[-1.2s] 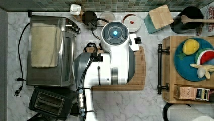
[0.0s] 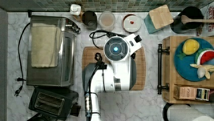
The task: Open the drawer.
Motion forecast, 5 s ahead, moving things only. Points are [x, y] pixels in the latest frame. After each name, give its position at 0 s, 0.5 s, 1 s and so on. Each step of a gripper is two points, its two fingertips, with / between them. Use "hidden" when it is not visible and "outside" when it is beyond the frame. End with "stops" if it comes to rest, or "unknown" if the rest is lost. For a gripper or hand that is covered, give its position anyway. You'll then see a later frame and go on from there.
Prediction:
wooden drawer with black handle: [186, 69] [186, 69] [186, 69] [186, 69] [186, 69] [186, 69] [186, 69] [186, 69] [186, 69] [185, 69] [178, 69]
gripper: [129, 55]/[113, 51] [146, 54]/[129, 54] [161, 57]/[144, 55] [166, 61]/[150, 59] [164, 64]/[149, 62] [164, 65]/[149, 65] [165, 64]/[150, 64] [163, 64]/[149, 64] [162, 67]/[148, 66] [162, 68]/[148, 66] [155, 67]/[141, 64]

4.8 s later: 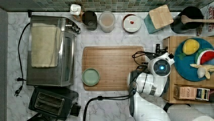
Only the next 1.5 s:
wooden drawer with black handle: [184, 69] [169, 69] [151, 69] [151, 69]
gripper: [160, 67]/[146, 65] [143, 66]/[130, 65] [126, 66]/[113, 65] [126, 66]/[113, 64]

